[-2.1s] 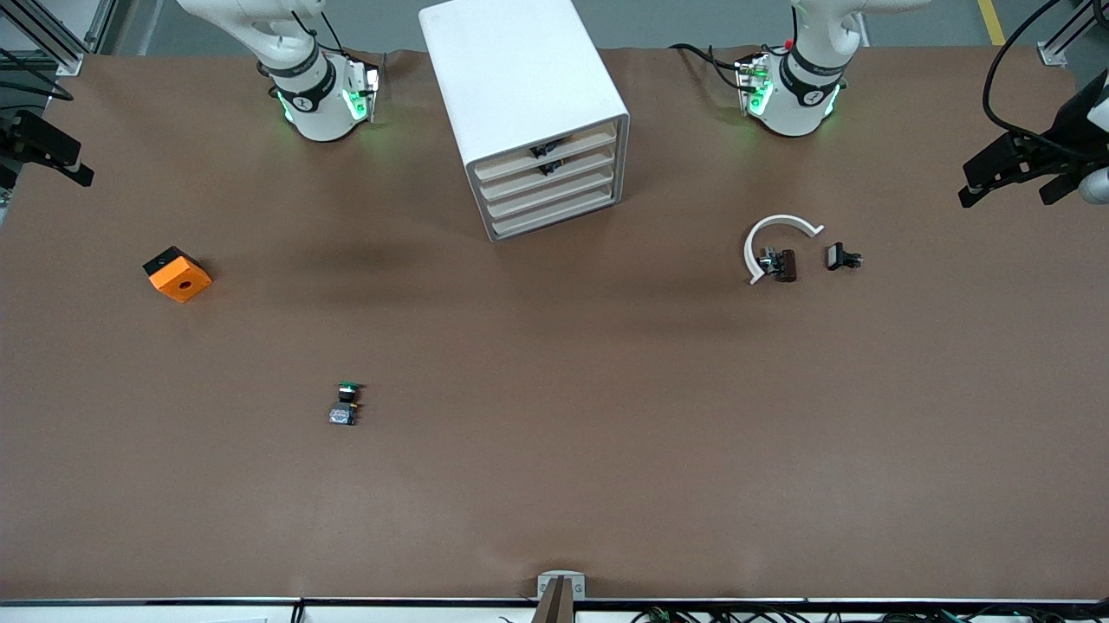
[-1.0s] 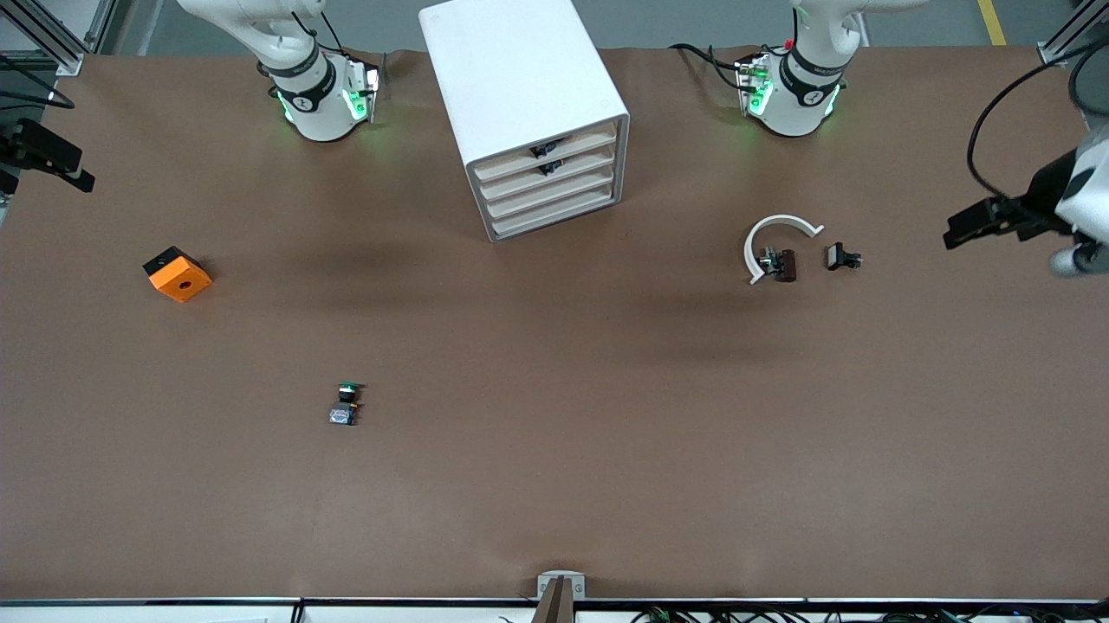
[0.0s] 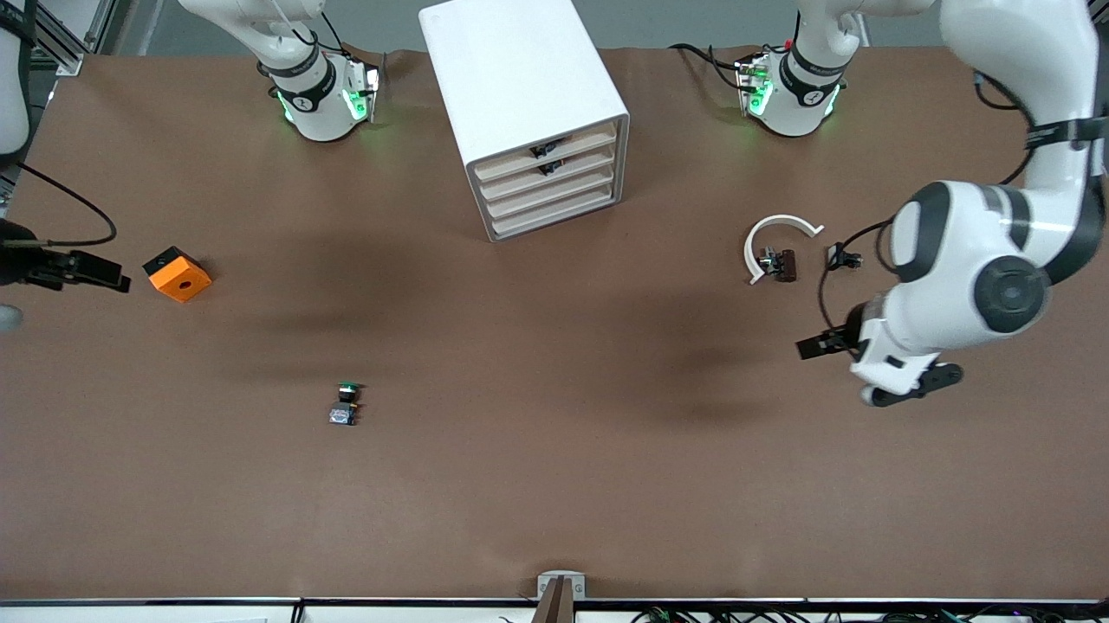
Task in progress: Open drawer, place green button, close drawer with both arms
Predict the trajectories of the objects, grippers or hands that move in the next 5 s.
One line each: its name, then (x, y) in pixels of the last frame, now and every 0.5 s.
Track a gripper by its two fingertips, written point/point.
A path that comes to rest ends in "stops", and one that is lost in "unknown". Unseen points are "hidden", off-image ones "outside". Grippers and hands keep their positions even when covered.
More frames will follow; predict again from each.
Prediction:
green push button: (347, 403) (347, 403) (347, 403) (347, 403) (347, 403) (347, 403) (347, 403) (349, 402) (379, 385) (417, 364) (461, 341)
robot's left gripper: (805, 349)/(856, 332) (711, 353)/(750, 320) (633, 340)/(658, 298) (600, 308)/(617, 264) (589, 266)/(597, 225) (590, 230)/(595, 195) (592, 202)/(595, 178) (591, 186)/(592, 173) (588, 169)/(588, 167) (589, 172)/(589, 169) (598, 189)/(599, 187)
robot's right gripper: (64, 284)/(126, 286) (155, 350)/(207, 355) (234, 384)/(284, 387) (280, 402)/(327, 404) (311, 407)/(356, 410) (319, 409)/(363, 412) (326, 412)/(356, 414) (334, 415)/(353, 419) (364, 392)/(383, 400) (405, 370)/(423, 380) (445, 345)/(461, 358)

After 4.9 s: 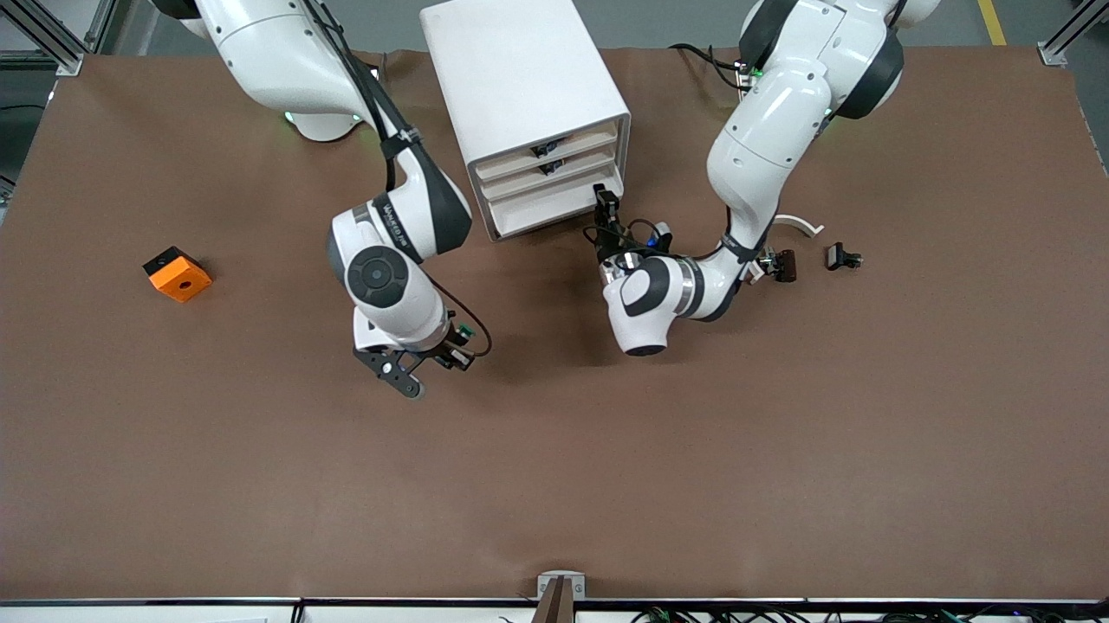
green push button: (456, 344) (489, 322) (525, 292) (554, 263) (570, 244) stops
white drawer: (542, 173) (551, 194) (558, 209) (560, 216) stops
robot's left gripper: (597, 186)/(597, 184) (605, 203)/(606, 201) (613, 225)/(614, 221) (613, 231)/(615, 219) (611, 254)/(618, 224) (629, 283)/(645, 247) (662, 312)/(691, 273) (665, 353)/(698, 318) (665, 378)/(700, 347) (655, 392)/(693, 363) (625, 376)/(666, 353)
robot's right gripper: (440, 349)/(457, 361) (468, 325)/(482, 339) (506, 288)/(519, 304) (541, 253)/(553, 270) (551, 240)/(562, 256) (557, 231)/(569, 246) (559, 228)/(572, 243) (559, 228)/(576, 246) (555, 222)/(588, 253) (504, 261)/(547, 292) (357, 291)/(411, 317)

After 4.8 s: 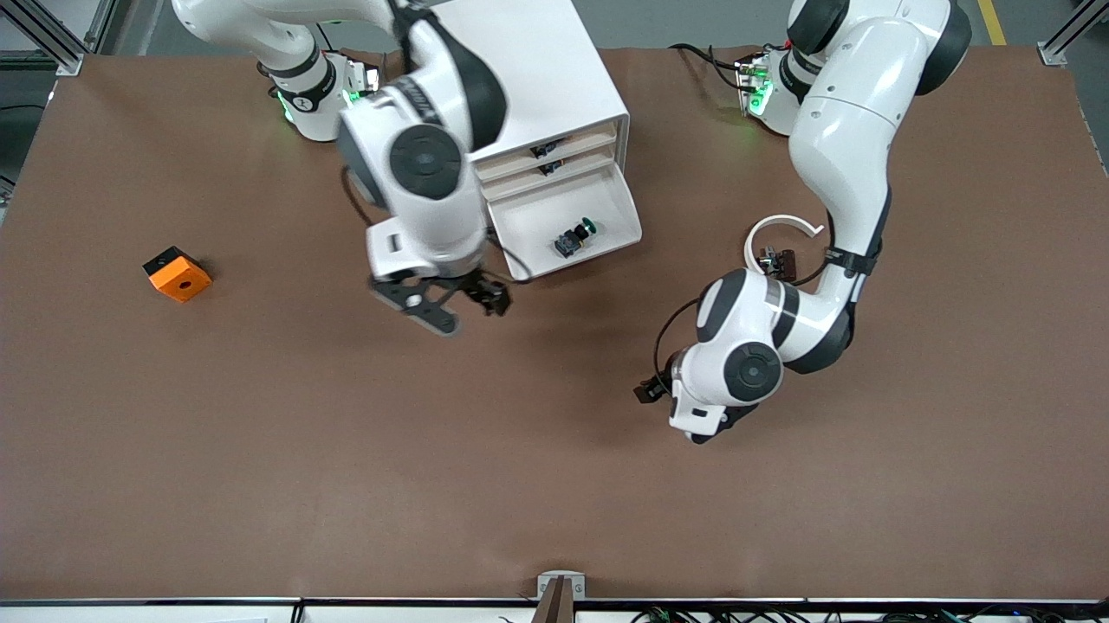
green push button: (575, 237) (575, 237) hidden hidden hidden hidden hidden hidden (546, 187) stops
white drawer: (561, 218) (561, 218) (561, 218) (560, 216) (554, 203) (544, 179) (538, 164) stops
robot's left gripper: (644, 385)/(684, 360) (601, 363)/(643, 342) (575, 312)/(617, 293) (562, 279)/(604, 262) (547, 261)/(589, 246) (540, 241)/(580, 225) (526, 224)/(564, 204) (525, 224)/(562, 203) (517, 269)/(554, 246) (570, 340)/(610, 314) (731, 349)/(779, 321)
robot's right gripper: (437, 281)/(486, 310) (243, 290)/(303, 312) (112, 287)/(175, 301) (37, 283)/(102, 289) (30, 283)/(97, 284) (3, 270)/(76, 271) outside/(55, 244) outside/(50, 213) outside/(62, 203) outside/(61, 191) outside/(63, 188)

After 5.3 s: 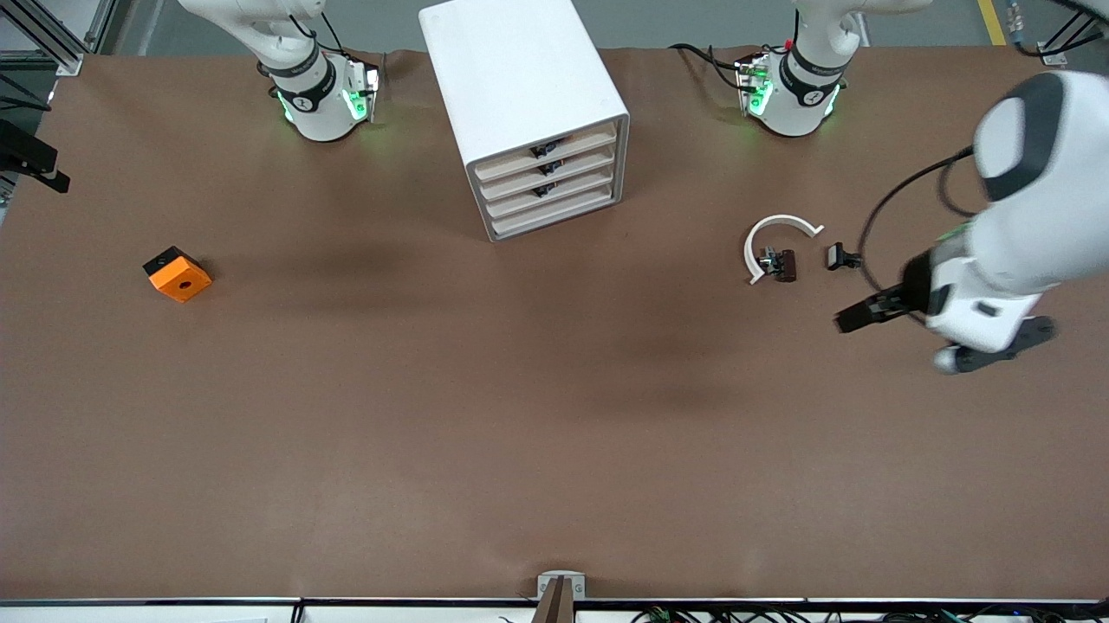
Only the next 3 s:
robot's left gripper: (840, 326)/(894, 305) (965, 274)/(1023, 264) (931, 265)/(990, 259) (955, 260)/(1017, 254) (979, 230)/(1048, 226) (964, 221)/(1037, 219) (965, 218)/(1038, 215)

